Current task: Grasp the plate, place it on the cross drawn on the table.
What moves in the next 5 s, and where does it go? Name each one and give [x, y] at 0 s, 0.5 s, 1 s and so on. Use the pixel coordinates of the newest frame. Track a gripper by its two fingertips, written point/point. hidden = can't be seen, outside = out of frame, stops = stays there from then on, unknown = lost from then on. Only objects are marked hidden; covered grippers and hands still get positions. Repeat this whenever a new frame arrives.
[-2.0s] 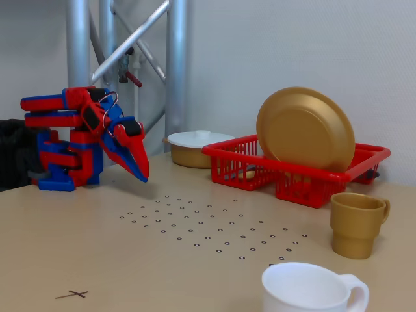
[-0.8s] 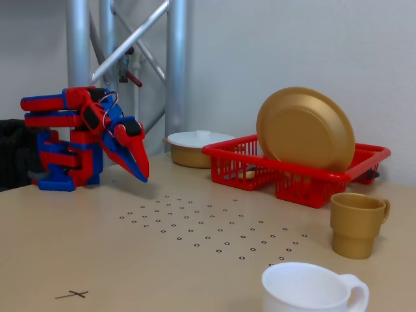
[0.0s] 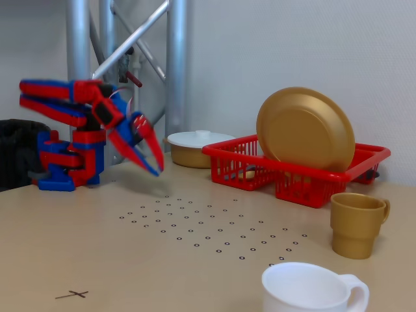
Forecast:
gold plate: [306, 133] [306, 133] [306, 133] [306, 133] [308, 133] [309, 134] [308, 133] [303, 126] [286, 84] [263, 57] [239, 53]
gripper: [164, 172]/[165, 170] [215, 121]/[226, 114] [251, 113]/[258, 105] [266, 129]/[273, 121] [279, 134]/[284, 127] [280, 132]/[281, 130] [279, 133]/[279, 132] [280, 127]/[281, 126] [275, 73]/[275, 72] [243, 21]/[243, 21] [203, 48]/[203, 47]

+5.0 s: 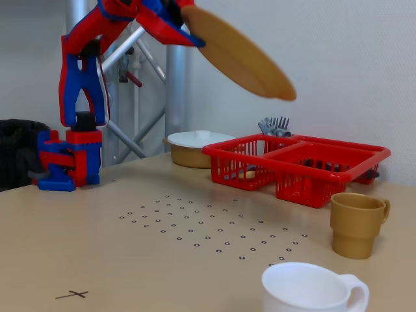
gold plate: [239, 53] [193, 100] [135, 155] [92, 200] [91, 251] [89, 292] [85, 297] stops
gripper: [203, 48]/[203, 47] [161, 75]/[162, 74] [86, 131]/[87, 130] [49, 182]/[49, 181] [36, 219]/[37, 218] [23, 235]/[31, 231] [75, 153]/[82, 145] [161, 98]/[161, 98] [168, 115]/[168, 115] [146, 158]/[146, 158] [139, 184]/[139, 184]

